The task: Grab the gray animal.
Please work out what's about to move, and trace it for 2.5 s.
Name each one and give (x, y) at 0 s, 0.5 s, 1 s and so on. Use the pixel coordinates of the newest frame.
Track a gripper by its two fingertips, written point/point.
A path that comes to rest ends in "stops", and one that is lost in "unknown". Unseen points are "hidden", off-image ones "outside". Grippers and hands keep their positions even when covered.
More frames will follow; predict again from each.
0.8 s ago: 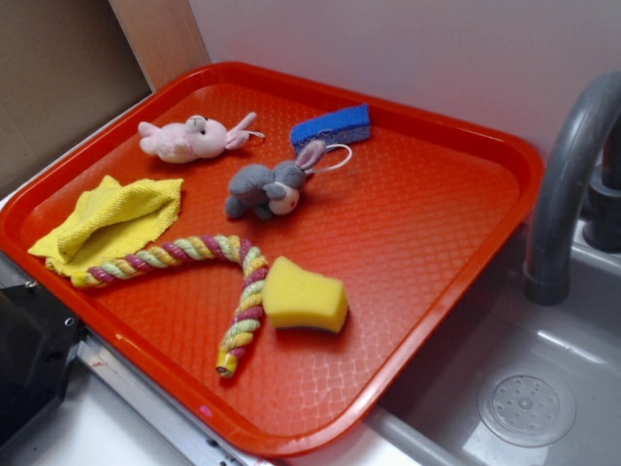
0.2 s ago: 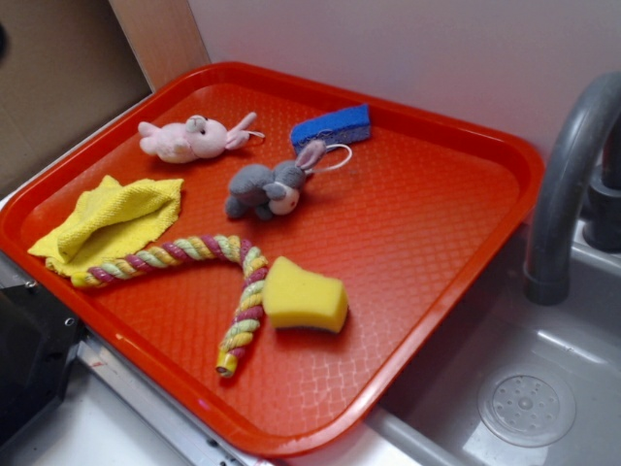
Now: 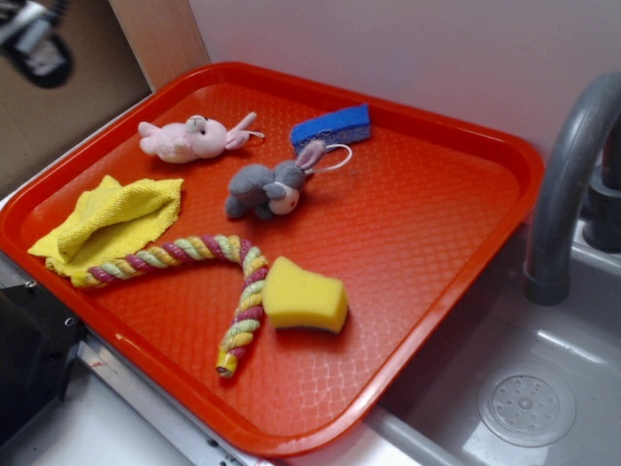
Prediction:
gray plush bunny: (272, 185) (272, 185) (272, 185) (270, 188) (271, 188) (246, 174)
robot's right gripper: (29, 38)/(61, 61) (187, 76)/(217, 107) (261, 124)/(281, 160) (276, 177)/(289, 215) (278, 194)/(293, 230) (252, 155)/(268, 186)

